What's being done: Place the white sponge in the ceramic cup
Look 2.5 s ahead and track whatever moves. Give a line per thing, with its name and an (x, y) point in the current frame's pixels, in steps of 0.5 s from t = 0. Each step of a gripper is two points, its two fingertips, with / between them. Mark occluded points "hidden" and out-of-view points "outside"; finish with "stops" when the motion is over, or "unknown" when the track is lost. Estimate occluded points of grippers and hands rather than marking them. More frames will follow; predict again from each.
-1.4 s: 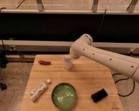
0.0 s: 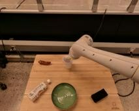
robot's right gripper: (70, 59)/(70, 58) (70, 59)/(70, 58) (69, 59)/(69, 58) (70, 62)/(68, 54) (71, 64)/(67, 51) (72, 63)/(68, 50)

